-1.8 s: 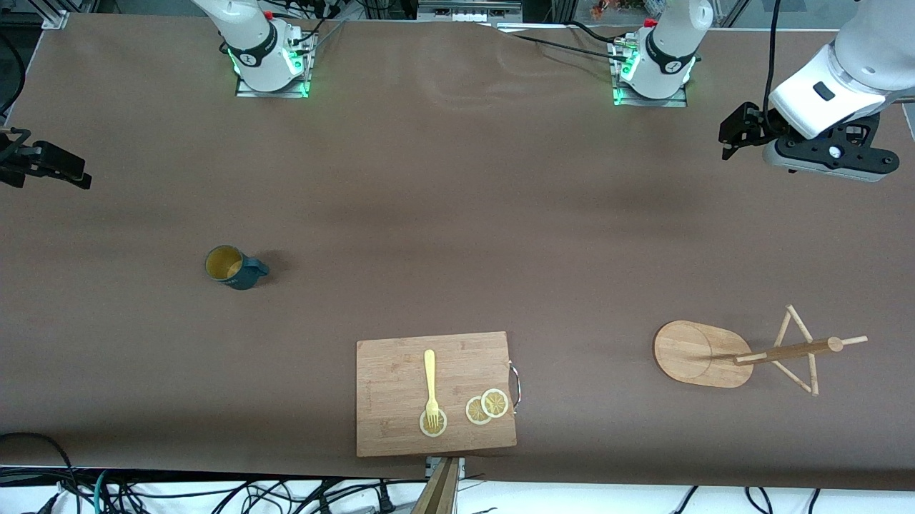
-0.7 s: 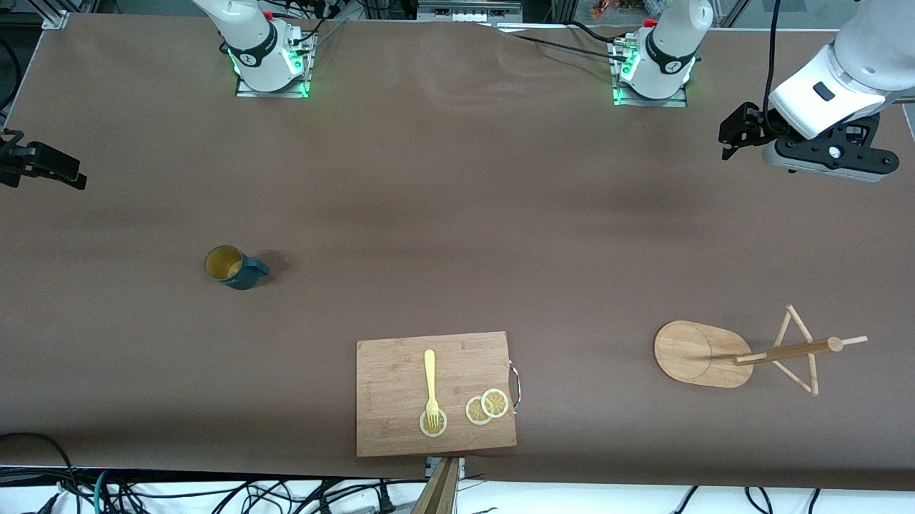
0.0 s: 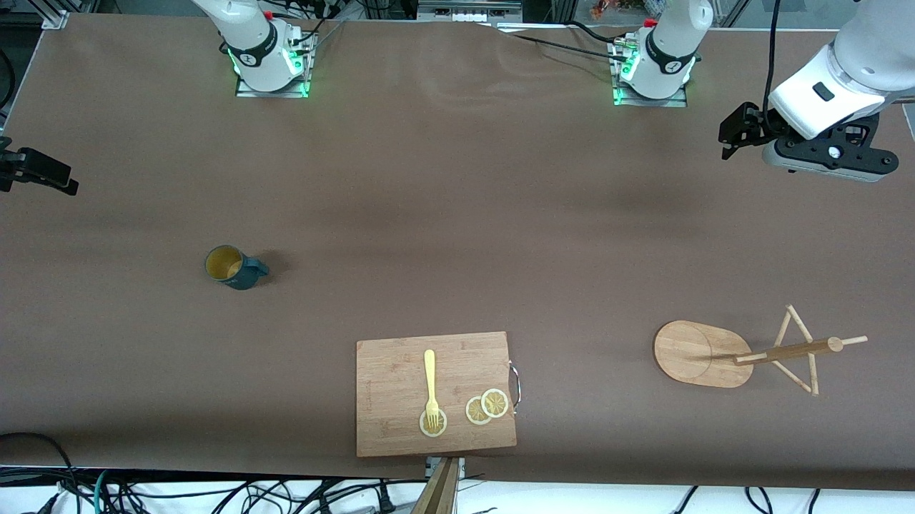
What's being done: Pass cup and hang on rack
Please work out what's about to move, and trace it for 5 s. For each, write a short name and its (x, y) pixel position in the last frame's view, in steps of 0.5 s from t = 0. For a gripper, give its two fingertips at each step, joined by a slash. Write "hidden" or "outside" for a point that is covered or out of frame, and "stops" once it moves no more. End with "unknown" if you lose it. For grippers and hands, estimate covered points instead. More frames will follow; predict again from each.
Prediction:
teal mug with yellow interior: (234, 267) (234, 267) (234, 267) (234, 267) (234, 267) (234, 266) (234, 266) (236, 269) (269, 279) (379, 267) (467, 239)
robot's left gripper: (726, 154)/(787, 165) (726, 154)/(787, 166) (726, 153)/(786, 165) (725, 153)/(786, 165) (737, 169)/(796, 178) (743, 187)/(802, 196) (754, 197)/(813, 204) (753, 199)/(811, 206) (749, 198)/(809, 206) (758, 199)/(818, 206) (758, 199)/(818, 206)
robot's right gripper: (12, 186)/(73, 190) (49, 220)/(105, 223) (97, 254)/(146, 255) (149, 267)/(191, 269) (173, 262)/(213, 265) (185, 257)/(223, 260) (199, 257)/(216, 259) (205, 262)/(207, 262) (232, 274)/(233, 274) (347, 261)/(348, 261) (459, 232)/(460, 232)

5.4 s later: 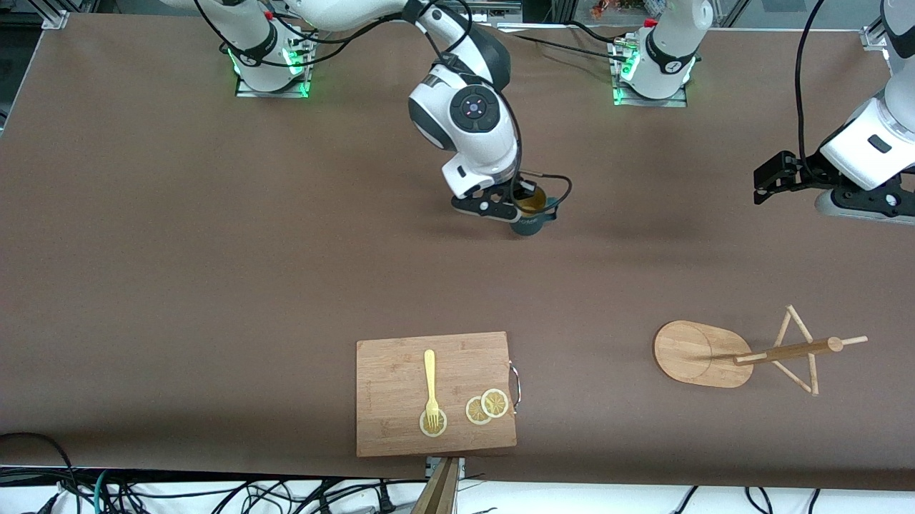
teal mug with yellow interior: (530, 213) (548, 196) stops
robot's left gripper: (758, 199)/(818, 206) (758, 199)/(818, 206) (739, 219)/(792, 225) (731, 206)/(784, 214) (708, 175)/(738, 206) (665, 148)/(680, 190) (638, 158)/(643, 199) (592, 167)/(601, 203) (564, 172)/(574, 205) (562, 185)/(567, 199) (562, 189)/(564, 196)
robot's right gripper: (507, 200)/(508, 201) (528, 182)/(529, 182) (530, 184)/(531, 184) (525, 187)/(528, 187) (515, 186)/(543, 192) (478, 201)/(518, 210) (400, 232)/(445, 237) (316, 262)/(363, 262) (221, 269)/(270, 264) (156, 252)/(208, 250) (58, 218)/(119, 218)

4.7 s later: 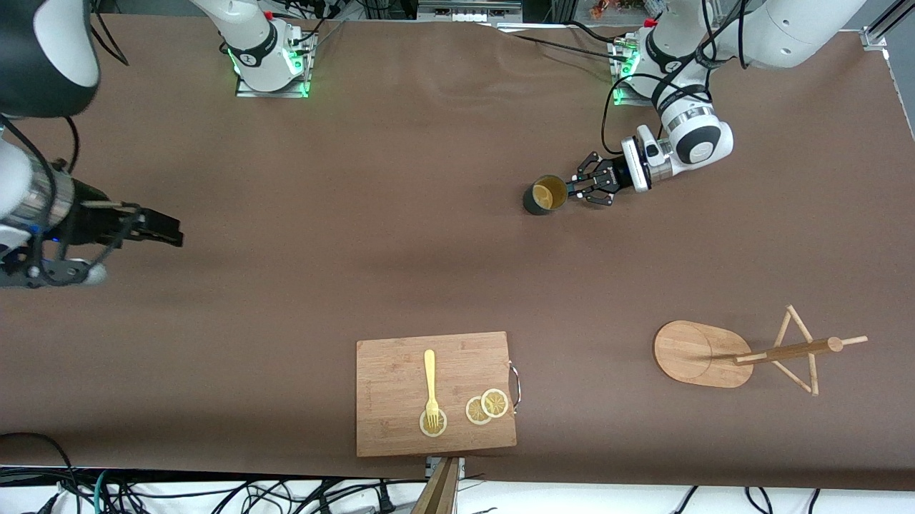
teal mug with yellow interior: (546, 196) (546, 200) (562, 220) (605, 237) (651, 239) (699, 235) (738, 238) (752, 258) (765, 277) (771, 289) (776, 301)
robot's left gripper: (562, 189)/(565, 197) (562, 190)/(565, 198) (576, 205)/(579, 212) (614, 221)/(616, 227) (668, 220)/(667, 223) (722, 207)/(722, 206) (770, 222)/(769, 220) (788, 240)/(787, 238) (798, 264)/(796, 261) (806, 276)/(803, 272) (810, 284)/(807, 280)
robot's right gripper: (121, 242)/(177, 240) (24, 194)/(87, 197) (3, 174)/(69, 175) outside/(63, 172) outside/(49, 169) outside/(53, 169) stops

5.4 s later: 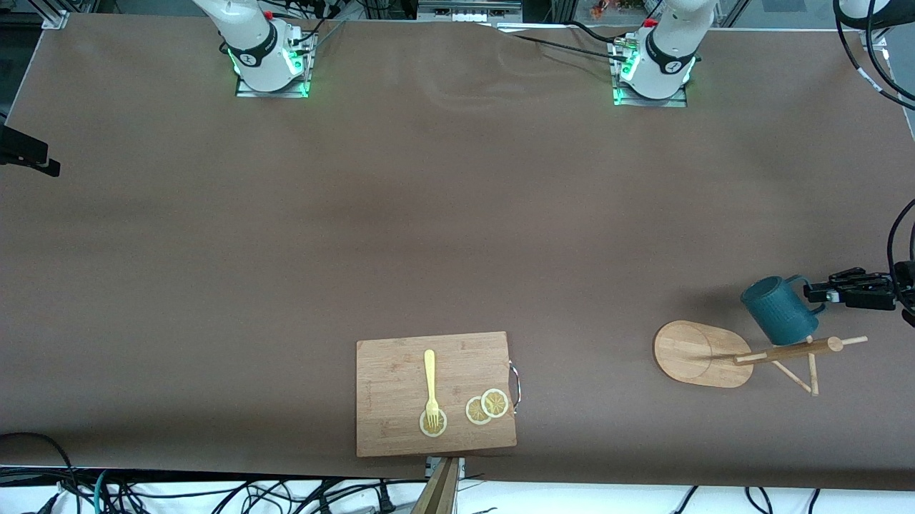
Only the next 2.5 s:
robot's left gripper: (808, 296)/(805, 291) (823, 307)/(811, 293) (826, 270)/(830, 257) (767, 245)/(806, 242) (685, 232)/(739, 238) (668, 227)/(724, 235)

